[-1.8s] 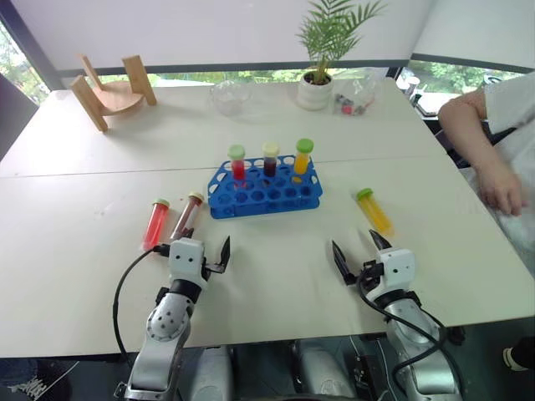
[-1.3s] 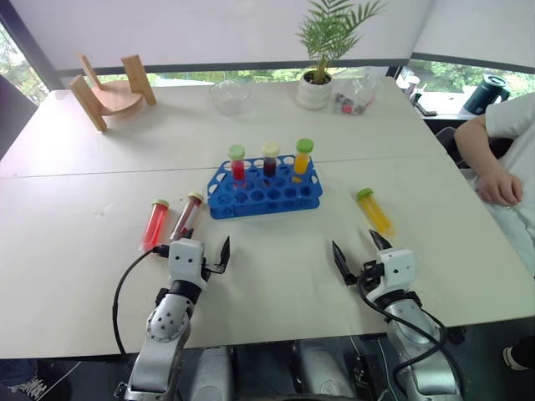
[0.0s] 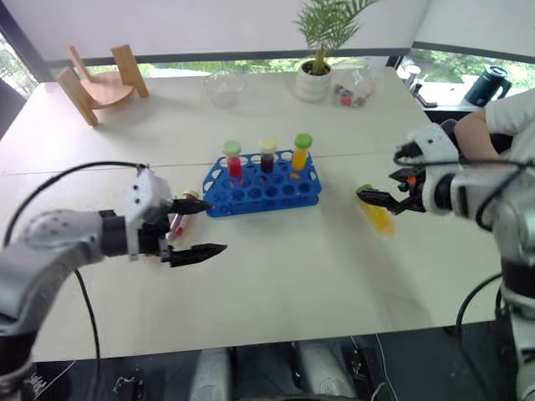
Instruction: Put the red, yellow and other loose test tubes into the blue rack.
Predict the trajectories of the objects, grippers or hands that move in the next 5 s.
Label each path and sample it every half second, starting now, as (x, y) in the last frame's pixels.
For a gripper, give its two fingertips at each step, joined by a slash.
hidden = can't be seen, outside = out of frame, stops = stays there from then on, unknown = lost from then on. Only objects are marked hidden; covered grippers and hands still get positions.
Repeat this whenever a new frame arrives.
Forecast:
yellow test tube with green cap: (375, 210) (366, 191) (357, 172) (319, 155) (305, 165) (303, 172) (305, 178) (306, 178) (308, 178) (310, 178) (316, 179)
brown test tube with cream cap: (181, 216) (178, 217) (174, 218) (176, 216) (176, 216) (178, 216) (180, 216) (181, 215) (184, 215) (186, 191) (222, 138)
red test tube with green cap: hidden hidden (141, 230) (144, 229) (145, 228) (146, 227) (146, 226) (147, 226) (147, 225) (147, 223) (153, 219)
left gripper: (213, 206)/(227, 246) (209, 202)/(221, 244) (204, 198)/(215, 241) (208, 192)/(223, 234) (212, 191)/(228, 233) (208, 190)/(226, 228) (188, 192)/(206, 215) (176, 206)/(190, 213) (189, 208)/(200, 216) (196, 180)/(202, 185) (230, 124)/(239, 129)
right gripper: (388, 176)/(356, 193) (368, 168)/(349, 180) (348, 160)/(341, 168) (323, 141)/(307, 146) (315, 150)/(294, 155) (317, 160)/(294, 174) (325, 168)/(313, 206) (321, 170)/(331, 226) (317, 171)/(328, 229) (323, 167)/(329, 224) (329, 163)/(328, 217)

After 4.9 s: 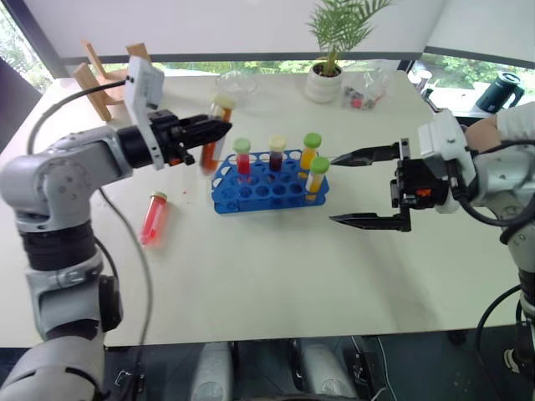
brown test tube with cream cap: (215, 134) (250, 154) (279, 168) (283, 169) (282, 176) (277, 182) (274, 181) (276, 181) stops
red test tube with green cap: (153, 219) (153, 219) (153, 219) (153, 219) (153, 219) (151, 220) (148, 221) (156, 215) (196, 175) (232, 168) (247, 169)
left gripper: (224, 120)/(232, 125) (253, 140)/(265, 146) (278, 155)/(292, 162) (281, 155)/(297, 164) (276, 150)/(294, 169) (215, 156)/(239, 183) (149, 206)/(171, 219) (163, 207)/(178, 217) (200, 168)/(207, 172) (228, 159)/(243, 164) (240, 161)/(258, 167)
right gripper: (329, 163)/(329, 217) (329, 163)/(326, 217) (330, 163)/(324, 218) (331, 164)/(324, 219) (333, 166)/(326, 221) (329, 166)/(323, 221) (322, 166)/(318, 221) stops

